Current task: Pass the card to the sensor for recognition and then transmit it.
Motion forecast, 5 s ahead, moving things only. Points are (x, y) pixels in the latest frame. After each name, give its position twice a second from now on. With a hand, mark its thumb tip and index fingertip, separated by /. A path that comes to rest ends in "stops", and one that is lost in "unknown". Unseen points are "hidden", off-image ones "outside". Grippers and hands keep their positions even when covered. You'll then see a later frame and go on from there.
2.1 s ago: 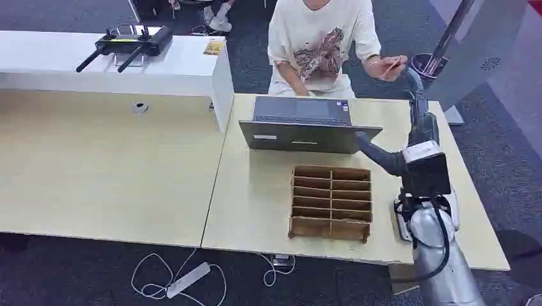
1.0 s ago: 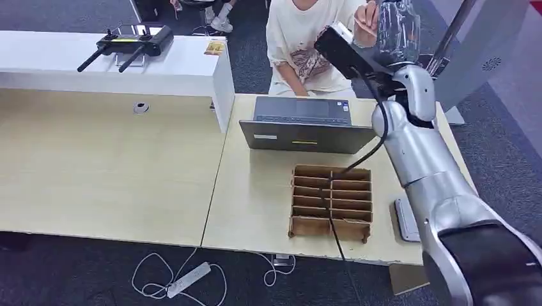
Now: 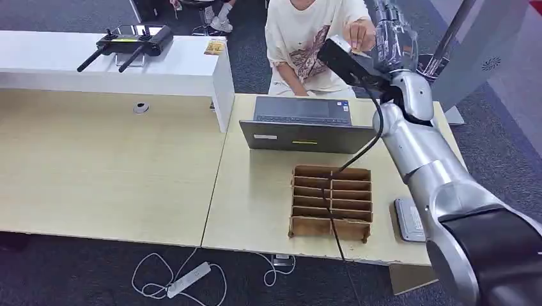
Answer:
gold card: (360, 52) (372, 36) (379, 40) (385, 55) (443, 87) (466, 136) (462, 173) (452, 183) (449, 185) (441, 192) (430, 196)
robot hand: (357, 56)/(377, 2) (370, 41)/(375, 30) (377, 40)/(383, 30) (397, 48)/(404, 43) (456, 83)/(465, 78) (479, 134)/(488, 130) (474, 170)/(482, 165) (464, 179)/(471, 173) (458, 179)/(465, 175) (450, 185)/(457, 181) (438, 189)/(445, 185)
human hand on the right: (351, 41)/(356, 45) (358, 38)/(365, 40) (364, 54)/(371, 59) (379, 110)/(384, 113) (379, 111)/(385, 113) (381, 110)/(387, 112) (382, 110)/(389, 112) (382, 110)/(389, 112) (381, 110)/(387, 112) stops

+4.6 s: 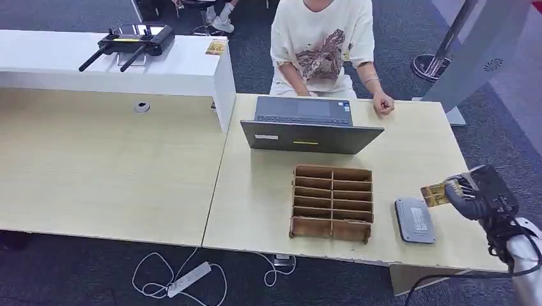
gold card: (440, 194) (428, 197) (418, 196) (415, 199) (420, 209) (427, 216) (427, 213) (432, 200) (441, 184) (444, 166) (445, 137)
robot hand: (448, 186)/(455, 183) (436, 189)/(443, 186) (426, 188)/(432, 185) (422, 190)/(428, 187) (428, 200)/(434, 197) (434, 207)/(440, 204) (435, 205)/(440, 201) (439, 193)/(446, 189) (449, 177)/(456, 172) (452, 159)/(459, 154) (451, 132)/(458, 125)

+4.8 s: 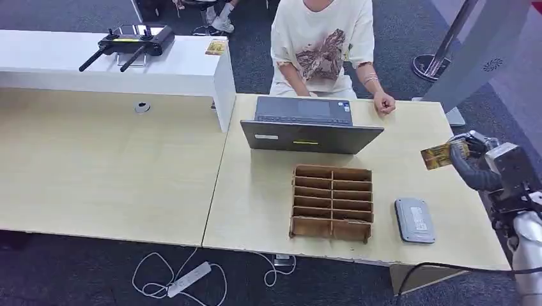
gold card: (445, 155) (444, 110) (442, 66) (411, 40) (402, 38) (396, 39) (388, 43) (384, 58) (388, 89) (392, 119) (392, 118)
robot hand: (453, 149)/(461, 143) (447, 107)/(454, 98) (441, 64)/(448, 54) (409, 41)/(413, 30) (401, 39)/(404, 27) (396, 43)/(400, 30) (388, 49)/(398, 17) (387, 53)/(403, 11) (395, 54)/(421, 15) (404, 55)/(438, 19) (427, 128)/(455, 86)
human hand on the right: (379, 110)/(384, 113) (379, 110)/(384, 113) (379, 110)/(384, 113) (379, 110)/(384, 113) (380, 101)/(385, 107) (383, 57)/(393, 65) (377, 50)/(385, 58) (378, 58)/(384, 66) (386, 88)/(393, 97) (394, 118)/(401, 128) (393, 117)/(401, 127)

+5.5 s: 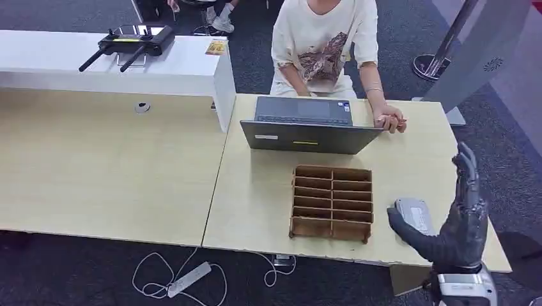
robot hand: (391, 211)/(458, 159) (377, 224)/(429, 173) (363, 237)/(399, 188) (351, 246)/(374, 199) (351, 245)/(367, 197) (352, 240)/(364, 195) (356, 233)/(365, 207) (357, 231)/(365, 213) (354, 230)/(363, 208) (350, 224)/(355, 207) (351, 226)/(356, 211)

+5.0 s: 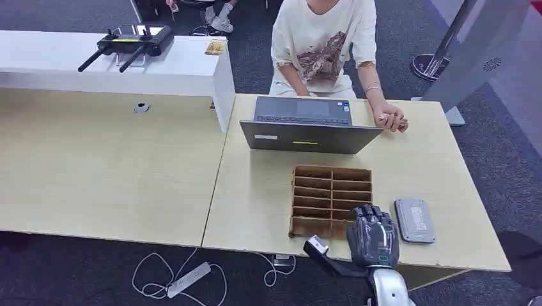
yellow hotel card: hidden (355, 222) (356, 224) (358, 228) (360, 230) (361, 230) (353, 229) (349, 227) (348, 224) (347, 221) (343, 217)
robot hand: (351, 226)/(356, 211) (357, 228)/(361, 218) (359, 230)/(363, 220) (362, 233)/(365, 223) (362, 235)/(366, 225) (362, 235)/(367, 225) (357, 234)/(361, 224) (355, 232)/(358, 222) (354, 230)/(357, 220) (353, 227)/(356, 218) (349, 225)/(352, 215)

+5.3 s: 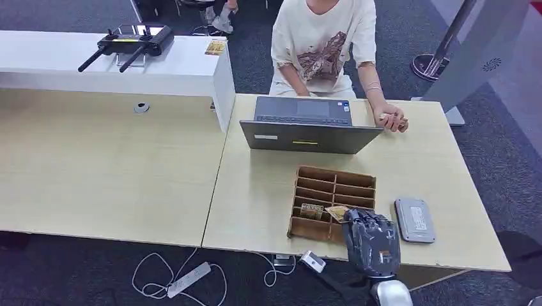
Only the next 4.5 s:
yellow hotel card: (340, 215) (340, 208) (340, 200) (341, 186) (342, 167) (335, 151) (335, 128) (336, 111) (339, 89) hidden
robot hand: (346, 223)/(350, 214) (346, 218)/(350, 209) (346, 212)/(350, 204) (347, 199)/(351, 191) (348, 182)/(351, 172) (341, 166)/(345, 156) (341, 142)/(344, 133) (342, 121)/(344, 112) (339, 94)/(338, 84) (338, 81)/(337, 69)

